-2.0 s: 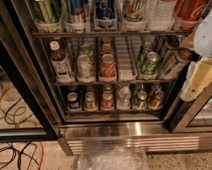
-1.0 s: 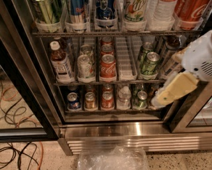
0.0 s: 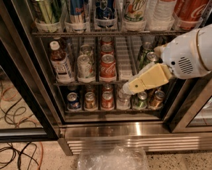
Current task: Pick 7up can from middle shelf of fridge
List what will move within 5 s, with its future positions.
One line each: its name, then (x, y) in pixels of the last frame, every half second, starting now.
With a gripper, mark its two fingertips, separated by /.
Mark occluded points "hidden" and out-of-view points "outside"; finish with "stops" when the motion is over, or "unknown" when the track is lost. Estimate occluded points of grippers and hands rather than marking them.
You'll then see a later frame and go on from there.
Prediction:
robot gripper with yellow fingers: (124, 90)/(155, 49) (105, 89)/(140, 50) (79, 89)/(119, 53) (76, 93)/(117, 56) (72, 97)/(115, 59) (70, 107)/(107, 68) (70, 109)/(105, 70) (70, 111)/(104, 71) (76, 115)/(105, 74) (82, 119)/(104, 75) (80, 120)/(102, 75)

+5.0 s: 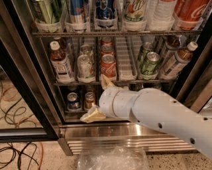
robot gripper with yellow fingers: (80, 120)/(102, 75) (73, 111)/(99, 68) (70, 103)/(98, 61) (67, 102)/(96, 62) (62, 99)/(93, 62) (63, 98)/(95, 61) (64, 91)/(95, 56) (64, 87)/(95, 55) (66, 85)/(96, 53) (67, 83)/(97, 52) (69, 79)/(96, 52)

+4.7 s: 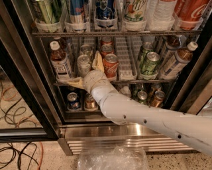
white 7up can: (85, 67) (85, 67) (84, 67) (83, 66) (81, 62) (79, 60) (79, 61) (82, 65) (84, 70) (85, 73) (81, 82)
robot gripper with yellow fingers: (67, 83)/(98, 51) (69, 78)/(95, 53) (72, 73)/(93, 55) (73, 69)/(91, 55) (71, 65)/(89, 52) (69, 63)/(87, 49) (69, 65)/(86, 50) (71, 70)/(89, 53) (73, 76)/(91, 58) (74, 80)/(91, 62) (69, 89)/(86, 70)

